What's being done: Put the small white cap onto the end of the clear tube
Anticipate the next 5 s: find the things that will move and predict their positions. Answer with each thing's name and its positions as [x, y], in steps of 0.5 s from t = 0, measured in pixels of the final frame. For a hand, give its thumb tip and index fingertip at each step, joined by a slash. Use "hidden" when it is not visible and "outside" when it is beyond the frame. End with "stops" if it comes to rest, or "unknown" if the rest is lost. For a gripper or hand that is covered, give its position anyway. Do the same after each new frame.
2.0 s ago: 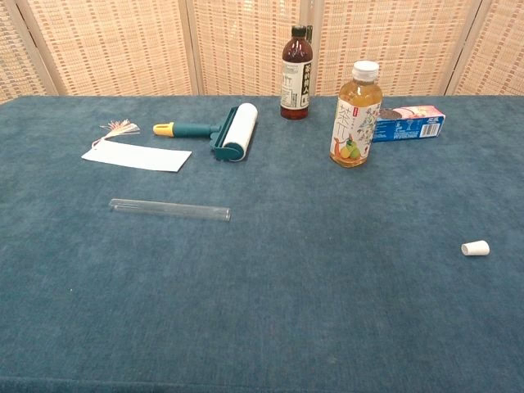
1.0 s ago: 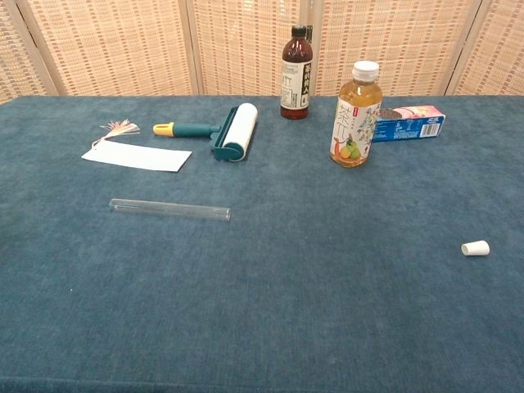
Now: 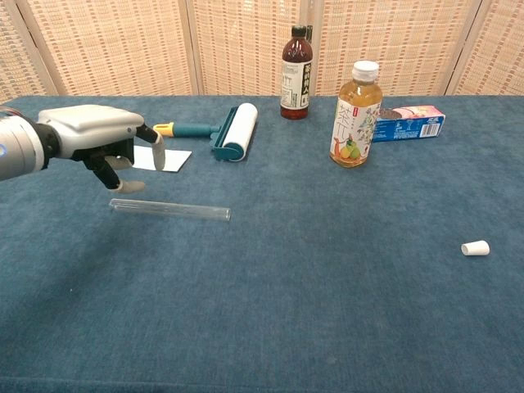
clear glass test tube: [170, 210] [170, 210] [170, 210] [170, 210] [167, 210] [158, 192] [115, 163] [109, 171] [107, 179] [105, 183] [104, 185]
left robot hand: [143, 186]/[160, 168] [161, 210]/[173, 195] [171, 214]/[182, 200] [174, 218]/[182, 205] [175, 218]/[179, 205] [165, 198]/[169, 185] [121, 170]/[126, 156] [115, 178]/[120, 165] [112, 187]/[118, 173] [110, 191]/[117, 176] [110, 192]/[115, 177]
right robot hand: outside outside outside outside outside outside outside outside [522, 261]/[510, 223] [522, 275]/[496, 241] [522, 278]/[480, 245]

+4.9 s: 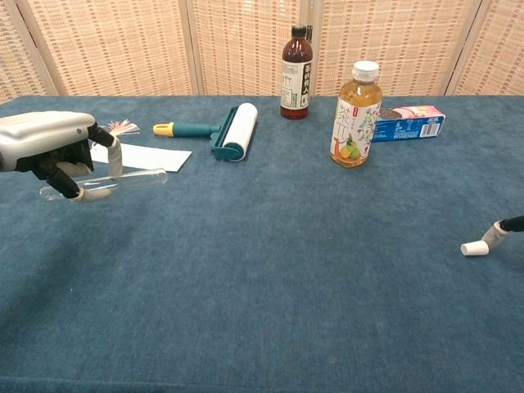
small white cap: [475, 248] [458, 249] stops
right robot hand: [522, 278]/[484, 246] [522, 274]/[466, 241] [522, 264]/[471, 229] [522, 188]/[480, 135] [504, 184]/[458, 133] [487, 226]/[458, 195] [483, 251]/[458, 225] [473, 255]/[452, 233] [466, 255]/[449, 237] [463, 255]/[449, 240] [461, 255]/[450, 242]

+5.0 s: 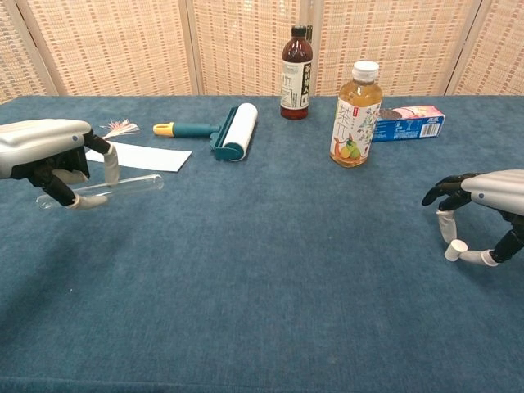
clear glass test tube: [100, 192] [115, 166] [158, 134] [196, 111] [219, 107] [226, 111] [226, 111] [228, 114] [230, 120] [231, 123] [231, 125]
small white cap: [456, 251] [457, 187] [410, 96] [366, 35] [332, 30] [316, 39] [301, 44] [296, 50] [294, 55] [290, 59] [287, 63]
left robot hand: [106, 199]/[111, 184] [120, 174]/[124, 160] [162, 143]/[166, 129] [199, 120]/[203, 106] [223, 117]/[224, 103] [229, 121]/[231, 107] [229, 121]/[231, 107] [230, 124]/[232, 110] [232, 129]/[234, 115] stops
right robot hand: [461, 255]/[450, 242] [463, 192]/[453, 177] [419, 101]/[409, 85] [376, 41]/[366, 23] [341, 35]/[332, 18] [325, 43]/[316, 27] [310, 49]/[301, 33] [305, 54]/[297, 38] [301, 59]/[294, 43] [298, 64]/[290, 47] [294, 68]/[287, 52]

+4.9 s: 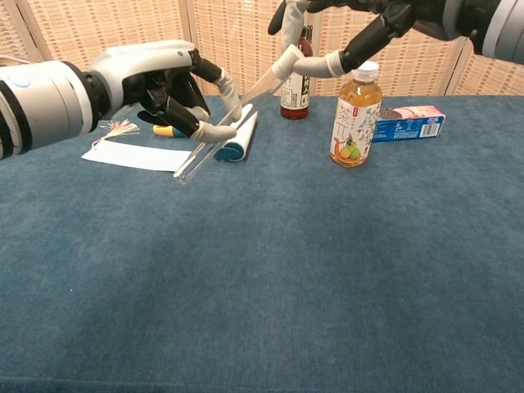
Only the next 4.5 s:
clear glass test tube: [231, 125] [229, 125] [222, 127] [174, 148] [155, 185] [153, 201] [155, 210] stops
small white cap: [287, 62] [285, 66] [286, 79] [241, 128] [219, 192] [215, 213] [215, 217] stops
left robot hand: [234, 133]/[235, 120] [233, 133]/[235, 119] [228, 134]/[230, 119] [184, 155]/[188, 140] [164, 193]/[170, 181] [163, 210]/[168, 198] [157, 212]/[174, 191] outside outside outside
right robot hand: [296, 66]/[287, 51] [289, 74]/[283, 56] [296, 105]/[265, 52] [342, 88]/[302, 12] [412, 80]/[373, 0] [442, 83]/[404, 0] [449, 81]/[411, 0] outside outside outside

